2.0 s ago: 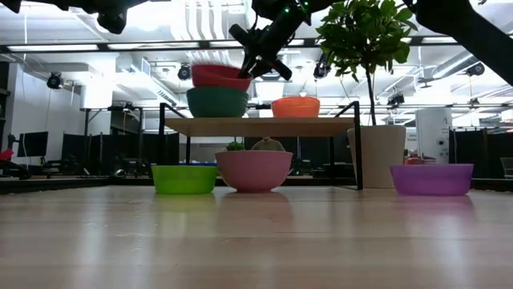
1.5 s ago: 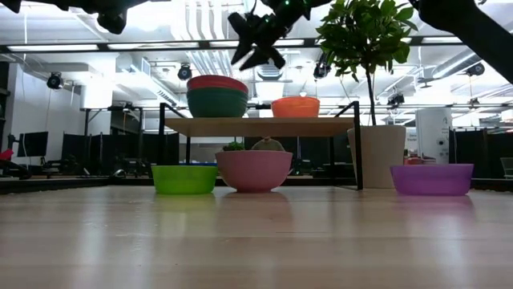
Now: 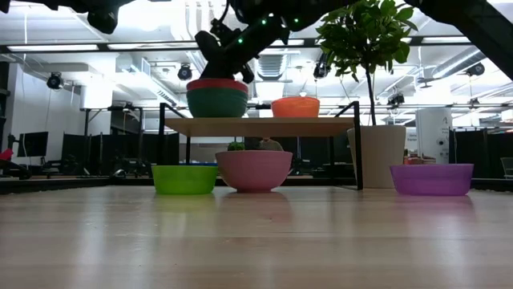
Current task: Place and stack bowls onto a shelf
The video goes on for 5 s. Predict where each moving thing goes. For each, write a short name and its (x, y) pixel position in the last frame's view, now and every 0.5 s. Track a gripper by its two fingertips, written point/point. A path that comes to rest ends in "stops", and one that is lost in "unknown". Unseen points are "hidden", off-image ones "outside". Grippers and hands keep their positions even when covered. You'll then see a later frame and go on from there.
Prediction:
robot's left gripper: outside outside (155, 32)/(155, 32) (172, 101)/(172, 101) (183, 148)/(182, 148) (186, 173)/(183, 179) (179, 183)/(179, 183) (225, 99)/(225, 99) (204, 103)/(203, 102) (187, 164)/(184, 167) (180, 185)/(179, 186)
robot's right gripper: (200, 80)/(200, 80) (207, 26)/(207, 26) outside (309, 20)/(309, 20) (317, 41)/(317, 41) (326, 59)/(326, 59) (326, 59)/(326, 59) (360, 48)/(360, 48) (375, 41)/(375, 41) stops

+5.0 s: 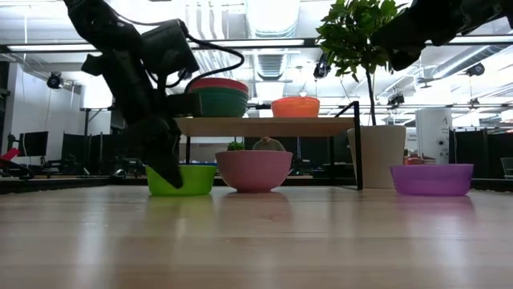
lime green bowl: (181, 180) (199, 143) (253, 86) (288, 65) (295, 81) (292, 90) (293, 96) (295, 101) stops
robot's left gripper: (180, 185)/(179, 186) (195, 143)/(195, 143) (271, 31)/(271, 31) (290, 65)/(290, 65) (301, 80)/(301, 80) (298, 85)/(298, 85) (299, 83)/(300, 82) (299, 70)/(300, 68) (276, 26)/(276, 22) outside (178, 20)/(176, 15)
robot's right gripper: (374, 39)/(374, 39) (374, 39)/(374, 39) (373, 39)/(373, 39) (374, 39)/(374, 39) (374, 39)/(374, 39) (374, 39)/(374, 39) (374, 38)/(374, 38) (373, 38)/(373, 38) (369, 52)/(369, 52) (362, 76)/(362, 76) (317, 85)/(317, 85)

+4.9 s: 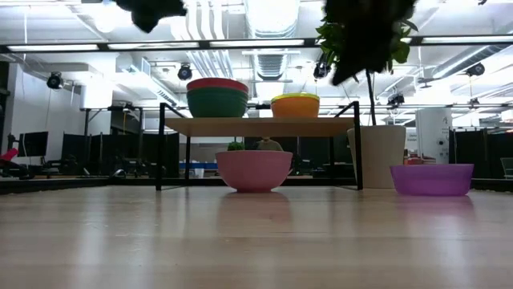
pink bowl: (254, 170) (254, 170) (254, 170) (233, 121) (212, 72) (199, 37) (223, 56) (225, 67) (221, 76) (219, 83) (219, 85)
robot's left gripper: (185, 11)/(182, 6) (158, 26)/(158, 23) stops
robot's right gripper: (335, 87)/(335, 87) (265, 103)/(265, 104) (257, 163)/(258, 159) (257, 164)/(258, 164) (215, 92)/(215, 92) (202, 24)/(202, 24) (223, 49)/(223, 49) (220, 60)/(220, 60) (217, 64)/(218, 64) (204, 64)/(204, 64) (204, 51)/(204, 51)

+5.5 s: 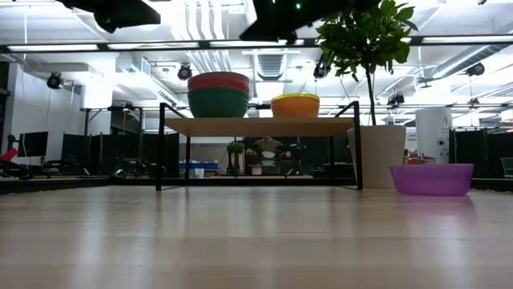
gray bowl: hidden hidden hidden hidden hidden hidden hidden (24, 36) (152, 10) (207, 32) (214, 53)
robot's left gripper: (160, 21)/(160, 18) (166, 23)/(166, 21) (164, 27)/(165, 24) (121, 74)/(118, 65) (4, 100)/outside outside outside outside (163, 21)/(163, 21) (196, 42)/(196, 42) (197, 66)/(197, 66)
robot's right gripper: (240, 38)/(240, 38) (240, 71)/(240, 71) (243, 64)/(243, 64) (268, 29)/(268, 29) (310, 24)/(310, 24) (328, 21)/(328, 21) (329, 20)/(329, 20) (332, 28)/(332, 28) (332, 28)/(332, 28) (333, 29)/(333, 29) (336, 35)/(336, 35)

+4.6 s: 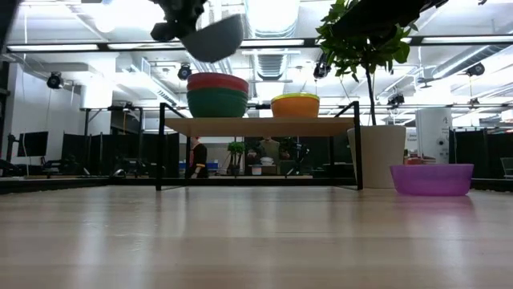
gray bowl: (213, 39) (214, 56) (215, 66) (216, 74) (216, 83) stops
robot's left gripper: (197, 49)/(197, 49) (196, 69)/(196, 69) (196, 70)/(199, 68) (200, 61)/(204, 58) (219, 42)/(219, 42) (216, 79)/(216, 79) (234, 62)/(234, 62) (245, 73)/(245, 73) (240, 72)/(240, 72) (245, 83)/(245, 83) (245, 61)/(245, 61)

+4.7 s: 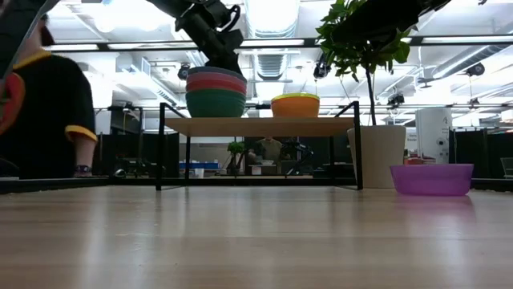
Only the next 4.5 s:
purple bowl: (432, 179) (432, 179) (432, 179) (432, 179) (431, 178) (407, 158) (328, 87) (287, 61) (294, 81) (295, 92)
robot's left gripper: (245, 82)/(245, 82) (248, 39)/(248, 39) outside outside outside (186, 13)/(186, 13) (184, 8)/(184, 8) stops
robot's right gripper: (334, 38)/(334, 38) (339, 50)/(339, 50) (378, 102)/(378, 102) (398, 140)/(406, 142) (406, 181)/(414, 179) (388, 157)/(388, 157) (286, 33)/(286, 33) (284, 61)/(284, 61) (290, 78)/(290, 78) (290, 84)/(290, 84)

